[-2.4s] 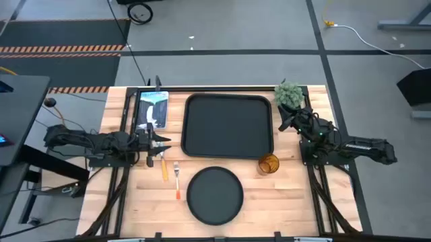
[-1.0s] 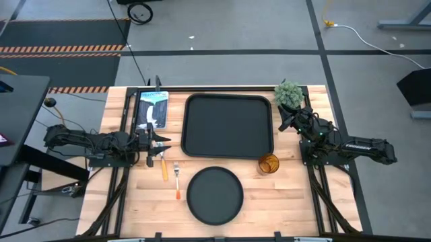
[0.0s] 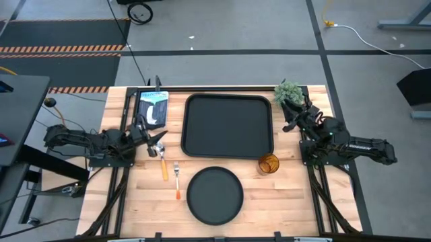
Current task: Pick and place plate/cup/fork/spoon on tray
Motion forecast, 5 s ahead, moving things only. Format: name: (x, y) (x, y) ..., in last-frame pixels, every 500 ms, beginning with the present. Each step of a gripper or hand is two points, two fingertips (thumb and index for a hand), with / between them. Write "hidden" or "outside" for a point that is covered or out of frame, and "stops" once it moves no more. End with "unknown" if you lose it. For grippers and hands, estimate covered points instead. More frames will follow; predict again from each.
amber glass cup: (267, 165) (267, 165) (267, 165) (267, 165) (267, 165) (267, 165) (267, 165) (267, 165) (266, 160) (264, 149) (262, 138)
robot's left gripper: (165, 124)/(167, 129) (162, 118)/(165, 124) (160, 113)/(163, 118) (158, 109)/(162, 114) (155, 107)/(158, 111) (154, 106)/(158, 110) (155, 106)/(158, 110) (154, 106)/(158, 110) (158, 110)/(161, 115) stops
robot's right gripper: (281, 102)/(284, 99) (276, 104)/(279, 101) (265, 115)/(267, 111) (258, 126)/(260, 121) (259, 139)/(260, 132) (261, 156)/(261, 148) (266, 159)/(265, 152) (268, 158)/(268, 153) (269, 156)/(269, 156) (268, 157)/(268, 157) (262, 141)/(262, 141)

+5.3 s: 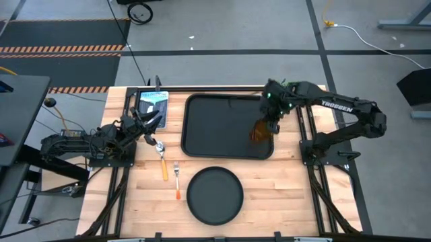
amber glass cup: (261, 131) (262, 111) (262, 103) stops
robot's right gripper: (264, 121)/(264, 121) (263, 100)/(263, 100) (265, 96)/(265, 96) (266, 95)/(267, 93) (265, 96)/(269, 92) (262, 90)/(267, 83) (236, 112)/(237, 104) (226, 141)/(226, 134) (228, 165)/(228, 158) (239, 173)/(239, 166) (240, 179)/(241, 172)

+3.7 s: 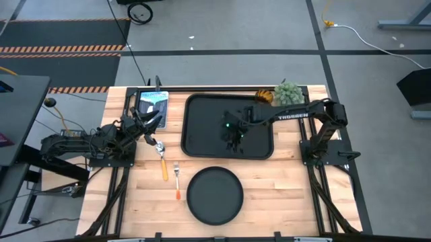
robot's left gripper: (159, 111)/(162, 116) (159, 111)/(162, 116) (159, 111)/(162, 116) (162, 116)/(164, 121) (165, 123)/(167, 129) stops
robot's right gripper: (227, 151)/(227, 143) (231, 170)/(232, 163) (240, 177)/(241, 170) (239, 181)/(241, 175) (235, 183)/(238, 177) (231, 178)/(235, 172) (231, 179)/(236, 173) (231, 176)/(236, 170) (229, 171)/(235, 163) (231, 175)/(237, 167) (233, 176)/(237, 169)

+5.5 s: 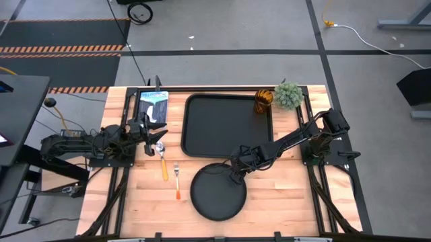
round black plate: (218, 192) (221, 189) (225, 177) (229, 165) (234, 153) (235, 143) (237, 133) (238, 122) (240, 128) (242, 132) (242, 133)
human hand: outside outside outside outside outside outside outside (262, 235)/(260, 225) (258, 239)/(257, 229) (253, 241)/(248, 233) (247, 241)/(241, 229)
robot's right gripper: (235, 173)/(239, 169) (236, 170)/(237, 170) (237, 167)/(237, 167) (238, 155)/(238, 155) (239, 130)/(239, 130) (232, 113)/(232, 113) (230, 102)/(230, 102) (231, 101)/(231, 101) (230, 109)/(230, 108) (230, 114)/(229, 113) (228, 113)/(226, 109)

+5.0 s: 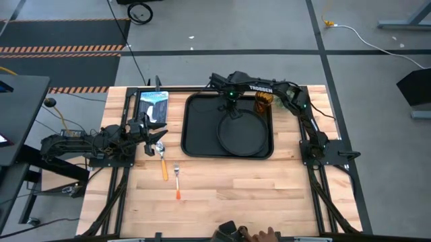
human hand: (247, 241)/(241, 229) (237, 241)/(234, 233) outside outside outside outside outside outside outside outside outside
robot's left gripper: (167, 124)/(168, 130) (167, 124)/(168, 130) (167, 125)/(168, 130) (167, 125)/(167, 129) (169, 127)/(169, 131) (172, 133)/(173, 136) (177, 145)/(179, 148) (177, 162)/(180, 164) (170, 170)/(175, 171) (174, 177)/(179, 178) (176, 181)/(181, 181)
robot's right gripper: (228, 113)/(226, 109) (210, 115)/(210, 109) (197, 139)/(197, 132) (195, 146)/(196, 139) (208, 147)/(209, 140) (214, 139)/(215, 133) (219, 134)/(221, 127) (220, 147)/(221, 141) (220, 150)/(221, 143) (220, 150)/(220, 144) (219, 155)/(219, 148)

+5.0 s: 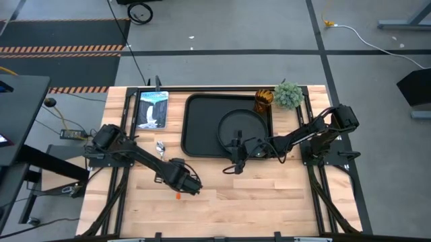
orange-handled fork: (177, 180) (178, 180) (182, 183) (191, 155) (203, 134) (206, 132) stops
robot's left gripper: (176, 181)/(181, 181) (179, 183)/(180, 183) (181, 185)/(182, 185) (193, 159)/(194, 159) (203, 129)/(203, 129) (206, 132)/(207, 132) (202, 132)/(207, 133) (186, 145)/(189, 146) (176, 153)/(176, 153) (163, 158)/(168, 158) (161, 162)/(167, 162)
robot's right gripper: (219, 155)/(219, 148) (220, 156)/(219, 149) (219, 156)/(219, 149) (220, 155)/(220, 148) (226, 142)/(227, 136) (233, 143)/(233, 136) (234, 143)/(234, 137) (233, 142)/(234, 135) (233, 140)/(234, 134) (233, 141)/(234, 135) (233, 144)/(234, 137)

